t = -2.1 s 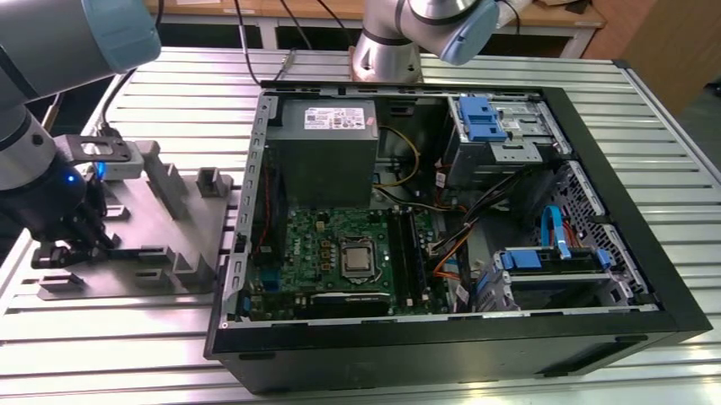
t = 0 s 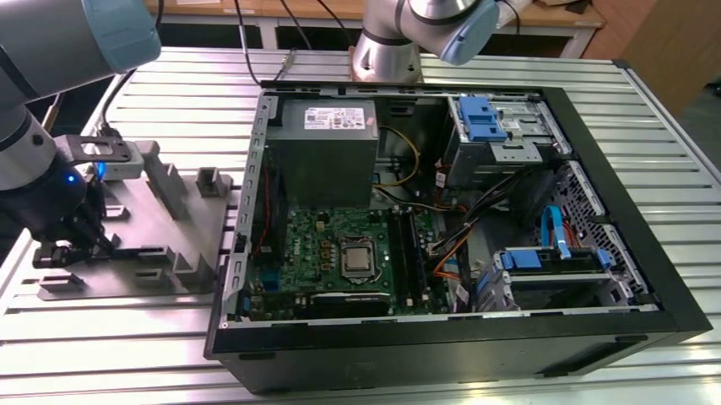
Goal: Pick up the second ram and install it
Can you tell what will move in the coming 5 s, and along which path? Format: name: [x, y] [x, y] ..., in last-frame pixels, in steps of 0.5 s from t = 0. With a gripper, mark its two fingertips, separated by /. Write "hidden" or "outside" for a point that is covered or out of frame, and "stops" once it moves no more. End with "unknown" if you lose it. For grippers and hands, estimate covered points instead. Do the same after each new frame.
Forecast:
dark blue RAM stick: [113, 255] [111, 254] [109, 250] [104, 245] [98, 238] [90, 229] [82, 220] [74, 211] [64, 201] [53, 190] [42, 178]
gripper: [110, 257]/[109, 258] [108, 255]/[108, 256] [105, 252]/[105, 253] [100, 248]/[100, 249] [93, 241]/[93, 242] [85, 233]/[84, 234] [75, 224]/[75, 225] [66, 214]/[65, 215] [55, 204]/[54, 205] [44, 193]/[43, 194] [31, 180]/[31, 182]

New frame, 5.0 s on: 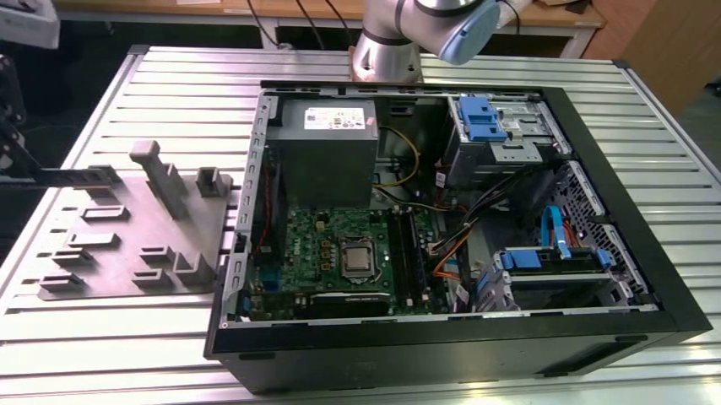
dark blue RAM stick: [42, 178] [28, 163] [14, 148] [5, 139] [5, 137] [7, 137] [17, 138] [30, 138] [44, 138] [60, 139] [74, 139]
gripper: [31, 180]/[31, 182] [17, 167]/[16, 168] [2, 152]/[2, 153] outside outside outside [7, 142]/[6, 143] [20, 142]/[19, 143] [35, 142]/[35, 143] [52, 142]/[52, 143] [67, 142]/[67, 143]

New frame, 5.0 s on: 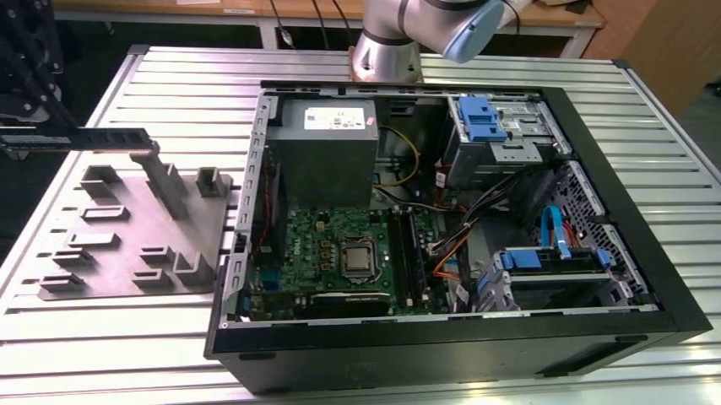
dark blue RAM stick: [74, 139] [90, 139] [109, 140] [127, 141] [146, 141] [168, 141] [193, 142] [217, 142] [242, 142] [266, 143] [290, 144]
gripper: [67, 142]/[67, 143] [85, 142]/[85, 143] [102, 142]/[102, 143] [118, 142]/[118, 144] [137, 143]/[137, 144] [162, 143]/[162, 144] [188, 143]/[187, 144] [213, 144]/[213, 145] [237, 144]/[237, 145] [262, 144]/[262, 145] [287, 145]/[287, 146]

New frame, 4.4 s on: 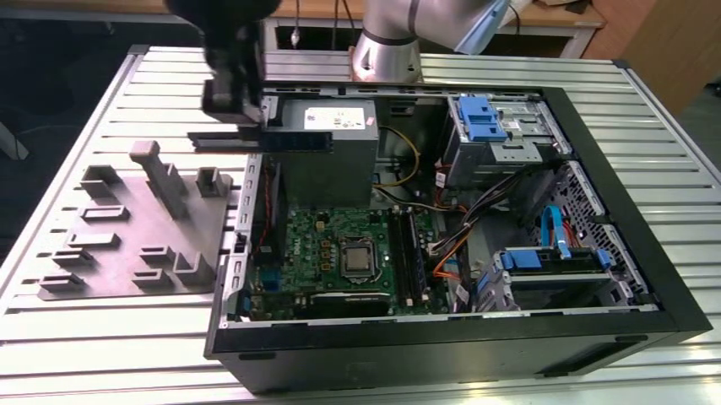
dark blue RAM stick: [261, 143] [285, 143] [309, 144] [332, 145] [356, 145] [363, 146] [368, 149] [368, 154] [368, 159] [367, 164] [367, 171]
gripper: [258, 144]/[257, 145] [282, 145]/[282, 146] [306, 145]/[306, 146] [330, 145]/[330, 146] [353, 146]/[353, 147] [363, 146]/[363, 147] [363, 149]/[363, 150] [363, 155]/[363, 156] [363, 161]/[363, 162] [363, 166]/[363, 168] [362, 172]/[362, 173]

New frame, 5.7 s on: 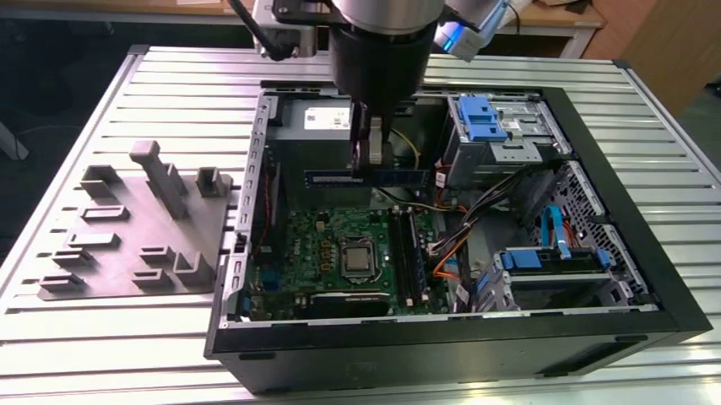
dark blue RAM stick: [366, 179] [365, 184] [365, 189] [364, 194] [363, 198] [363, 202] stops
gripper: [362, 180]/[362, 181] [361, 185]/[361, 186] [361, 190]/[361, 191] [361, 195]/[361, 196] [360, 200]/[360, 201] stops

